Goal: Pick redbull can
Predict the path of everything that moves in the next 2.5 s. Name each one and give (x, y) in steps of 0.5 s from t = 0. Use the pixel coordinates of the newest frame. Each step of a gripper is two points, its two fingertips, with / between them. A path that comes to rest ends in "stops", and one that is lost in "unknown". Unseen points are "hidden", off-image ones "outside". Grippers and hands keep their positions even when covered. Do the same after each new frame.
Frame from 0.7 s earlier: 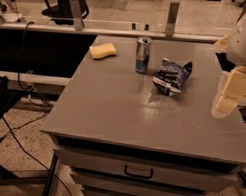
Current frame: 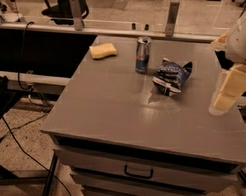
robot gripper with yellow fingers: (215, 112)/(211, 46) (196, 93)/(198, 36) (171, 72)/(181, 24) (155, 66)/(166, 30) (140, 60)/(150, 36) (137, 57)/(145, 41)

